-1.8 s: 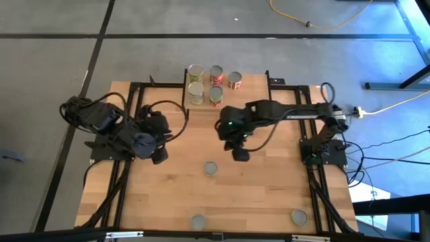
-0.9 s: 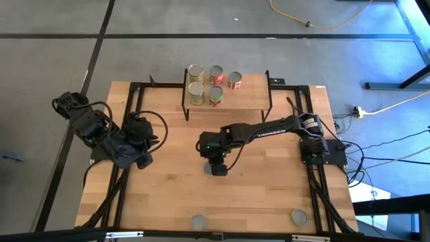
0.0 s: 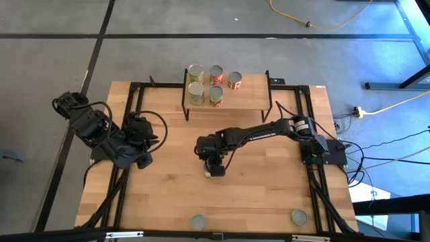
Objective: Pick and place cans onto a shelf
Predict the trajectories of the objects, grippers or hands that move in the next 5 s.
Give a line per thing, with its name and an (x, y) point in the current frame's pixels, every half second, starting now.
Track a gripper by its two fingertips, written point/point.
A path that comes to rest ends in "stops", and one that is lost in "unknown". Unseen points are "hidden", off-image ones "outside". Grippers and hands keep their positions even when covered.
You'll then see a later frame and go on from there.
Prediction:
small green-labelled can: (210, 169) (210, 169) (210, 169) (210, 168) (214, 165) (223, 139) (232, 113) (240, 103) (247, 103) (249, 102) (236, 101)
robot's right gripper: (210, 163)/(209, 160) (209, 163)/(209, 159) (209, 164)/(209, 160) (208, 162)/(208, 161) (212, 160)/(212, 160) (225, 140)/(225, 139) (239, 106)/(239, 105) (242, 93)/(242, 92) (260, 96)/(260, 95) (252, 97)/(253, 96) (238, 95)/(238, 95)

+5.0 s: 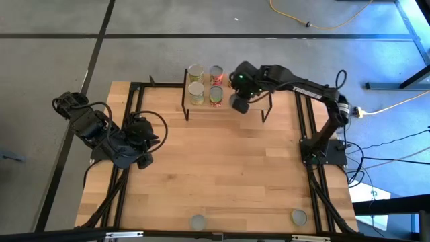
robot's left gripper: (159, 139)/(160, 142) (159, 139)/(160, 142) (159, 139)/(160, 142) (159, 139)/(160, 142) (159, 139)/(160, 142) (159, 139)/(160, 142) (157, 143)/(158, 146) (174, 166)/(174, 170) (187, 204)/(186, 207) (195, 214)/(194, 217) (203, 214)/(202, 216)
robot's right gripper: (238, 95)/(238, 95) (237, 91)/(238, 91) (237, 91)/(238, 89) (239, 95)/(240, 93) (242, 107)/(242, 106) (241, 106)/(241, 106) (243, 112)/(243, 112) (250, 125)/(250, 124) (271, 140)/(271, 140) (278, 142)/(278, 142) (278, 142)/(278, 142)

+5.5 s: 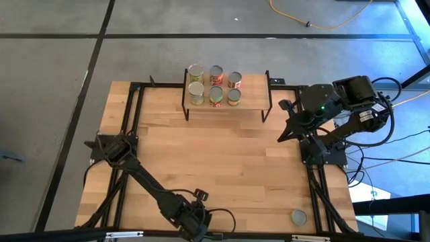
robot's left gripper: (203, 214)/(202, 217) (203, 215)/(202, 218) (201, 213)/(200, 216) (202, 211)/(201, 214) (202, 211)/(201, 214) (202, 211)/(201, 214) (202, 208)/(200, 211) (203, 206)/(202, 207) (207, 196)/(207, 197) (228, 169)/(228, 169) (229, 157)/(229, 157)

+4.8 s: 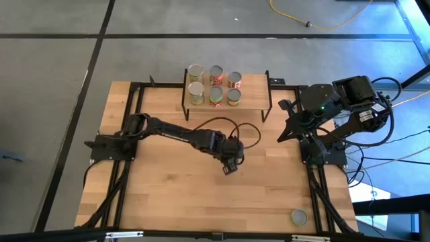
robot's left gripper: (230, 157)/(230, 157) (229, 159)/(229, 159) (229, 157)/(229, 157) (229, 156)/(229, 157) (229, 157)/(229, 158) (229, 156)/(229, 158) (229, 156)/(229, 158) (231, 153)/(232, 155) (229, 154)/(229, 156) (218, 160)/(218, 163) (211, 171)/(211, 174)
robot's right gripper: (278, 142)/(278, 142) (278, 142)/(278, 142) (278, 142)/(278, 142) (278, 142)/(278, 142) (279, 142)/(279, 142) (279, 142)/(279, 142) (280, 142)/(280, 142) (287, 148)/(287, 148) (290, 155)/(290, 155) (292, 174)/(292, 174) (293, 183)/(293, 183)

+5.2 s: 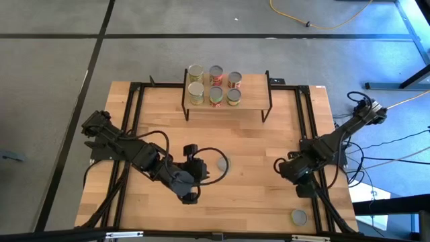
short orange-labelled can: (298, 217) (298, 217) hidden hidden hidden hidden hidden (253, 125) (250, 92) (253, 81) (255, 81)
robot's left gripper: (210, 174)/(210, 176) (207, 174)/(207, 177) (207, 174)/(207, 177) (207, 174)/(207, 177) (207, 174)/(207, 177) (207, 175)/(207, 177) (207, 176)/(207, 179) (205, 175)/(205, 177) (207, 167)/(207, 170) (211, 155)/(211, 158) (211, 151)/(211, 153)
robot's right gripper: (294, 185)/(293, 183) (294, 205)/(291, 201) (298, 213)/(295, 209) (294, 213)/(291, 210) (290, 210)/(290, 210) (280, 201)/(280, 201) (269, 177)/(269, 177) (255, 130)/(255, 129) (258, 87)/(258, 87) (259, 74)/(259, 74) (256, 77)/(257, 77)

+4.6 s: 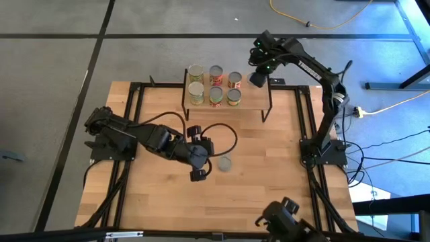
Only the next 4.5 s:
robot's left gripper: (211, 154)/(211, 156) (211, 151)/(211, 153) (211, 151)/(211, 153) (204, 152)/(205, 155) (201, 161)/(201, 163) (197, 166)/(198, 168) stops
robot's right gripper: (258, 74)/(258, 74) (257, 77)/(258, 76) (259, 77)/(260, 75) (249, 115)/(248, 113) (240, 145)/(238, 143) (238, 159)/(236, 158) (234, 165)/(233, 164) (234, 170)/(231, 168) (232, 171)/(229, 169) (229, 170)/(227, 168)

